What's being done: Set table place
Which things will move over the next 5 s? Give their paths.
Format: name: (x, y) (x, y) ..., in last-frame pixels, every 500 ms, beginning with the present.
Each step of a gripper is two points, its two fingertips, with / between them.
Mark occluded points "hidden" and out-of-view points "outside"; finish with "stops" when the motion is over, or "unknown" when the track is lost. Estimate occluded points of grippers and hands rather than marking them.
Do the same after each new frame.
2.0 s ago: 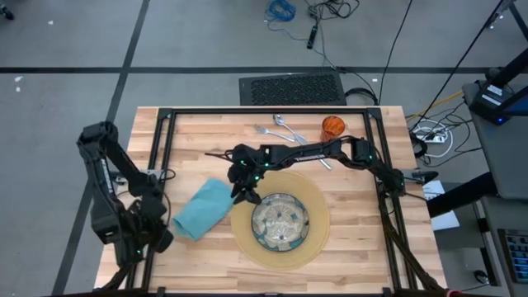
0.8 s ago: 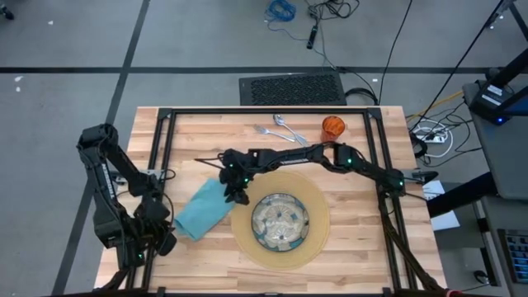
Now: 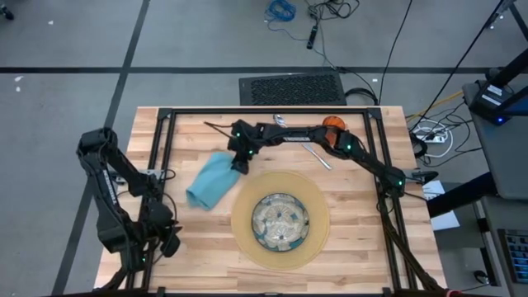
turquoise cloth napkin: (214, 181) (219, 177) (220, 178) (221, 179) (224, 183) (228, 187) (231, 189) stops
robot's left gripper: (179, 224)/(182, 228) (192, 214)/(196, 218) (188, 203)/(193, 206) (201, 200)/(205, 203) (212, 211)/(212, 211) (229, 215)/(229, 215) (236, 218)/(236, 218) stops
robot's right gripper: (232, 167)/(234, 162) (240, 169)/(241, 165) (243, 172)/(244, 167) (243, 172)/(243, 167) (242, 172)/(242, 168) (242, 171)/(242, 167) (249, 196)/(246, 191) (235, 210)/(231, 205) (232, 204)/(229, 198) (231, 206)/(228, 199) (227, 205)/(227, 205)

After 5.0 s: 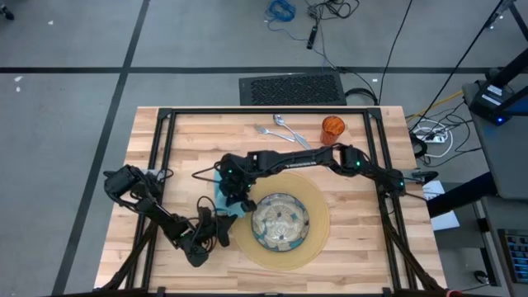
turquoise cloth napkin: (231, 191) (232, 193) (233, 195) (233, 197) (233, 198) (233, 198) (233, 198) (228, 200) (223, 202) (219, 204) (217, 207)
robot's left gripper: (238, 215)/(238, 215) (238, 213)/(238, 213) (239, 218)/(240, 219) (237, 234)/(238, 238) (222, 220)/(223, 223) (216, 209)/(217, 211) (222, 202)/(224, 204) (222, 202)/(224, 205) (211, 208)/(213, 213) (206, 207)/(208, 214) (204, 211)/(207, 220)
robot's right gripper: (227, 205)/(227, 205) (221, 204)/(221, 204) (222, 204)/(222, 204) (223, 201)/(223, 201) (244, 208)/(243, 208) (247, 203)/(246, 199) (252, 198)/(251, 195) (237, 206)/(236, 202) (234, 206)/(232, 202) (225, 206)/(224, 202) (222, 211)/(221, 207)

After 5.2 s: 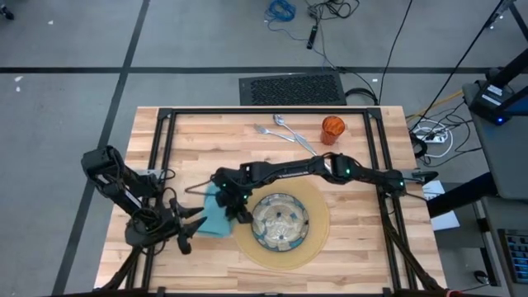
robot's left gripper: (204, 210)/(207, 219) (206, 206)/(209, 213) (219, 216)/(220, 220) (215, 215)/(217, 220) (214, 217)/(216, 222) (216, 219)/(217, 224) (214, 227)/(215, 231) (217, 227)/(219, 232) (212, 224)/(214, 228) (213, 227)/(215, 231) (218, 229)/(219, 233)
robot's right gripper: (228, 220)/(226, 216) (232, 197)/(231, 192) (225, 194)/(224, 190) (224, 215)/(222, 211) (240, 216)/(239, 212) (222, 209)/(221, 205) (224, 202)/(223, 198) (221, 204)/(220, 200) (226, 198)/(225, 194) (233, 195)/(232, 191) (228, 194)/(227, 190)

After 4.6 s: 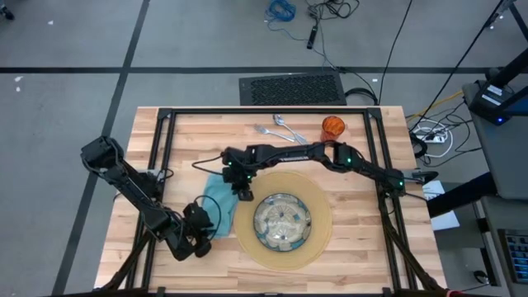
silver fork: (273, 133) (273, 133) (273, 133) hidden (273, 133) (273, 133) (273, 133) (272, 135) (271, 138) (270, 140) (270, 148)
robot's left gripper: (214, 227)/(215, 232) (220, 230)/(221, 234) (226, 228)/(227, 233) (221, 207)/(223, 212) (207, 189)/(210, 194) (203, 188)/(206, 193) (203, 190)/(205, 195) (204, 191)/(206, 195) (209, 194)/(211, 199) (212, 196)/(214, 201) (213, 197)/(215, 202)
robot's right gripper: (233, 193)/(232, 189) (227, 193)/(226, 189) (225, 194)/(224, 190) (229, 183)/(228, 178) (261, 153)/(261, 149) (271, 128)/(272, 124) (281, 134)/(281, 130) (276, 134)/(276, 130) (274, 137)/(275, 134) (277, 141)/(277, 141) (278, 147)/(278, 146)

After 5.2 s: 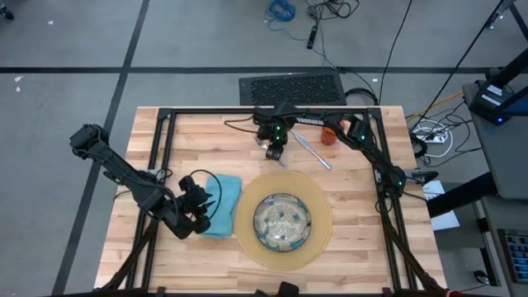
silver fork: (270, 151) (270, 152) (270, 153) (270, 153) (270, 153) (271, 154) (271, 154) (241, 142) (220, 133) (214, 132) (207, 132)
robot's left gripper: (213, 197)/(215, 202) (213, 197)/(215, 202) (213, 199)/(214, 204) (213, 202)/(214, 207) (211, 206)/(212, 212) (210, 209)/(210, 214) (210, 208)/(211, 213) (213, 199)/(215, 204) (208, 167)/(212, 171) (202, 153)/(207, 157) (198, 152)/(204, 156)
robot's right gripper: (277, 153)/(278, 149) (263, 145)/(266, 139) (267, 147)/(271, 142) (268, 151)/(271, 146) (267, 150)/(271, 145) (270, 159)/(273, 155) (270, 159)/(270, 159) (237, 142)/(237, 141) (216, 128)/(216, 128) (209, 127)/(209, 127) (201, 129)/(201, 129)

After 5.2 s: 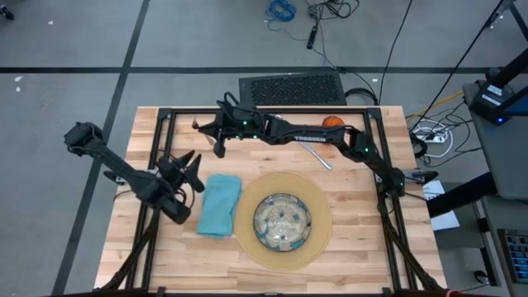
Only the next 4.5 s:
silver fork: (203, 133) (199, 138) (196, 147) (196, 151) (196, 153) (196, 152) (196, 153) (197, 159) (198, 164) (196, 177)
robot's left gripper: (196, 151)/(202, 155) (195, 150)/(201, 153) (196, 148)/(202, 152) (197, 148)/(203, 151) (198, 149)/(203, 152) (201, 153)/(205, 155) (202, 153)/(202, 153) (203, 156)/(203, 157) (205, 166)/(205, 166) (199, 176)/(199, 176)
robot's right gripper: (199, 129)/(199, 129) (195, 137)/(195, 137) (193, 146)/(193, 146) (191, 150)/(191, 150) (191, 151)/(191, 151) (192, 151)/(192, 151) (193, 151)/(193, 151) (194, 159)/(194, 156) (198, 166)/(198, 162) (219, 153)/(219, 149)

